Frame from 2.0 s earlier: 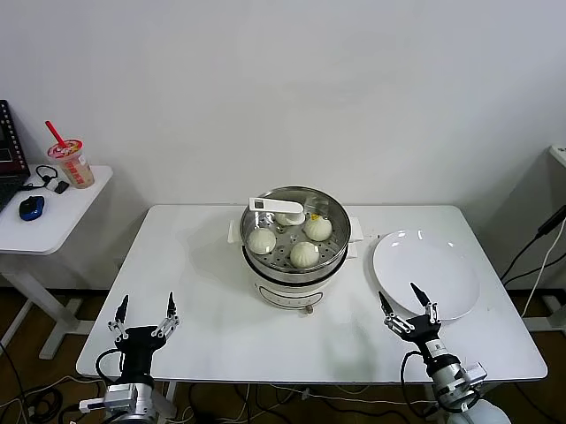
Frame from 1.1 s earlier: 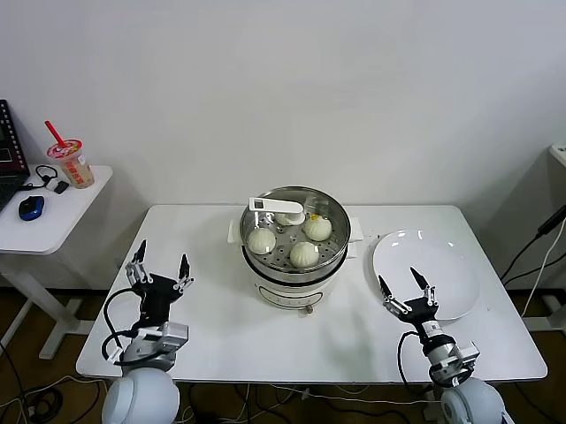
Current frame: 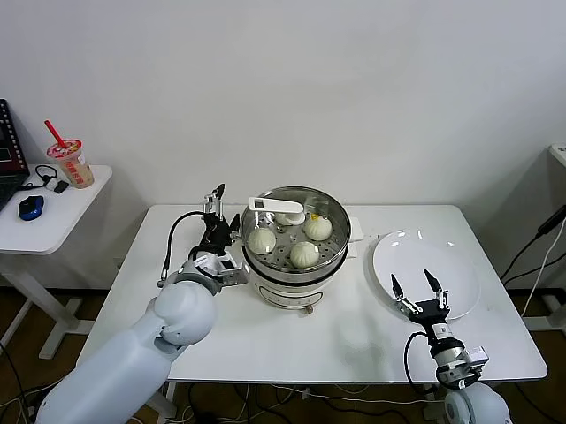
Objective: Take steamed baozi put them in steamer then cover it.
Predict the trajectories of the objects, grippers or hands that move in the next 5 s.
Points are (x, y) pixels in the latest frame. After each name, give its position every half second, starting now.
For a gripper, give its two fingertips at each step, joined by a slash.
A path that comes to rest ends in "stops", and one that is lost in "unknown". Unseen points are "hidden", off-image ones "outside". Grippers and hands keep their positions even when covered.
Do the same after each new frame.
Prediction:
glass lid with white handle: (295, 228) (295, 228) (295, 228) (299, 226) (302, 220) (289, 212) (247, 212) (194, 218) (169, 227) (167, 249) (165, 271)
left gripper: (223, 184)/(238, 214) (256, 179)/(264, 212) (257, 177)/(263, 211) (263, 187)/(265, 207) (267, 188)/(267, 200) (253, 177)/(253, 188) (212, 172)/(210, 182) (161, 176)/(159, 186) (137, 187)/(136, 196) (139, 210)/(137, 220) (141, 234)/(139, 243)
right gripper: (392, 274)/(424, 269) (402, 269)/(435, 264) (402, 268)/(435, 262) (403, 268)/(436, 263) (403, 267)/(436, 263) (403, 266)/(435, 261) (400, 263)/(433, 258) stops

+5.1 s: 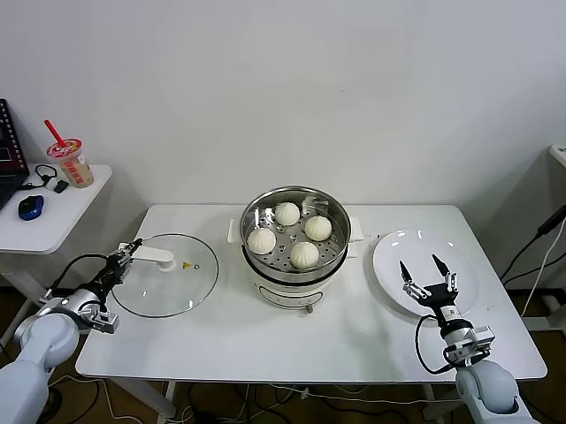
glass lid with white handle: (164, 276) (172, 284) (176, 288) (179, 289) stops
left gripper: (141, 238)/(139, 247) (149, 251)/(145, 261) (151, 255)/(148, 265) (152, 260)/(148, 270) (152, 263)/(148, 276) (150, 259)/(148, 287) (144, 270)/(148, 295) (118, 295)/(137, 319) (105, 285)/(139, 298) (98, 265)/(144, 266) (108, 254)/(155, 254)
right gripper: (401, 261)/(432, 254) (401, 261)/(432, 254) (402, 262)/(433, 256) (399, 263)/(431, 256) (397, 261)/(430, 254) (398, 260)/(430, 253) (399, 257)/(431, 249) (397, 247)/(429, 236) (380, 229)/(408, 212) (360, 209)/(383, 185) (336, 206)/(348, 174)

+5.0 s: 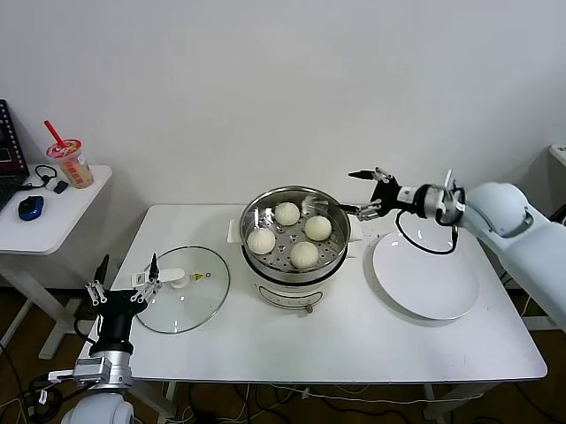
left gripper: (108, 254)/(155, 254) (111, 245)/(158, 244) (113, 243)/(160, 242) (108, 247)/(155, 245) (107, 249)/(154, 247) (108, 249)/(154, 247) (110, 250)/(156, 248) (112, 249)/(158, 248) stops
right gripper: (336, 206)/(348, 174) (311, 213)/(313, 182) (320, 221)/(315, 193) (310, 219)/(304, 193) (302, 220)/(296, 195) (296, 222)/(291, 196) (293, 225)/(288, 199) (291, 226)/(287, 200) (290, 228)/(287, 202) (290, 226)/(287, 203) (290, 223)/(287, 204)

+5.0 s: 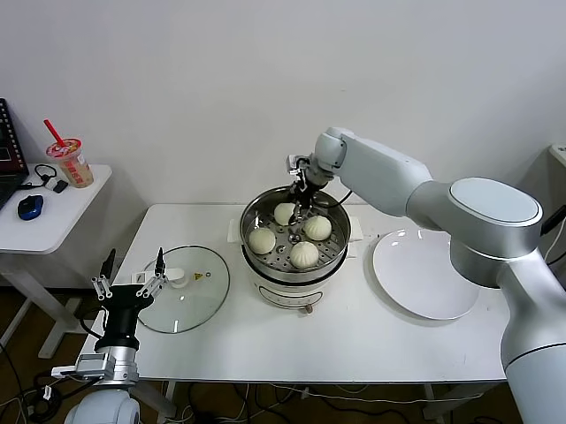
white baozi: (286, 214) (292, 209) (313, 197) (356, 211) (400, 224) (413, 238) (413, 245) (410, 250) stops
left gripper: (114, 248)/(161, 247) (118, 247)/(166, 245) (125, 245)/(172, 245) (124, 249)/(171, 249) (123, 253)/(171, 253) (125, 252)/(173, 253) (129, 251)/(177, 253) (131, 252)/(178, 254) (134, 251)/(182, 251) (139, 245)/(186, 245) (138, 237)/(186, 238)
right gripper: (290, 223)/(287, 204) (296, 218)/(293, 199) (319, 207)/(315, 186) (361, 220)/(358, 200) (403, 234)/(402, 214) (416, 248)/(415, 227) (416, 254)/(416, 232) (413, 256)/(413, 231) (404, 238)/(403, 211) (370, 204)/(365, 176) (307, 222)/(300, 192)

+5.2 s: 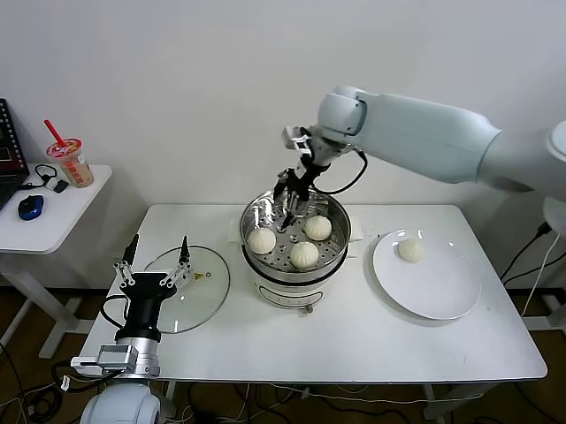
white baozi: (262, 241) (262, 241) (262, 241) (262, 241) (263, 239) (267, 234) (270, 228) (310, 234) (358, 243) (407, 253) (405, 265)
right gripper: (281, 229)/(273, 199) (274, 244)/(265, 215) (269, 252)/(259, 224) (267, 253)/(258, 225) (267, 251)/(258, 225) (270, 243)/(263, 220) (273, 236)/(267, 216) (313, 242)/(308, 222) (362, 253)/(358, 232) (411, 263)/(408, 241) (408, 276)/(404, 253)

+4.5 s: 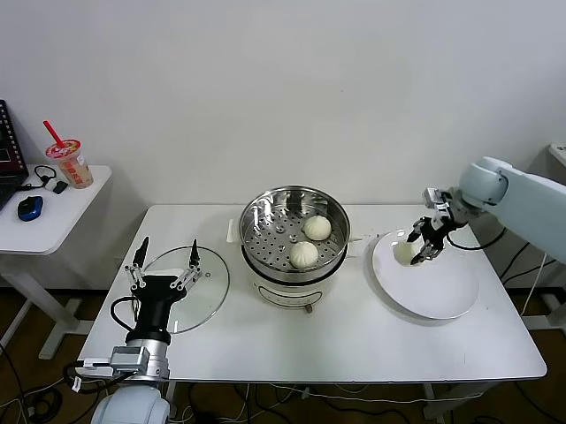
white baozi: (407, 253) (405, 265) (402, 278) (402, 285) stops
left gripper: (148, 237)/(195, 239) (148, 237)/(195, 239) (148, 237)/(195, 239) (149, 236)/(196, 238) (151, 235)/(198, 237) (150, 233)/(198, 234) (149, 230)/(196, 230) (147, 227)/(195, 227) stops
right gripper: (411, 263)/(408, 241) (408, 276)/(404, 253) (405, 289)/(401, 265) (408, 292)/(402, 266) (416, 259)/(402, 230) (386, 231)/(382, 208) (331, 217)/(350, 206) (285, 212)/(320, 212) (281, 232)/(314, 232) (284, 244)/(316, 243) (286, 250)/(318, 249)

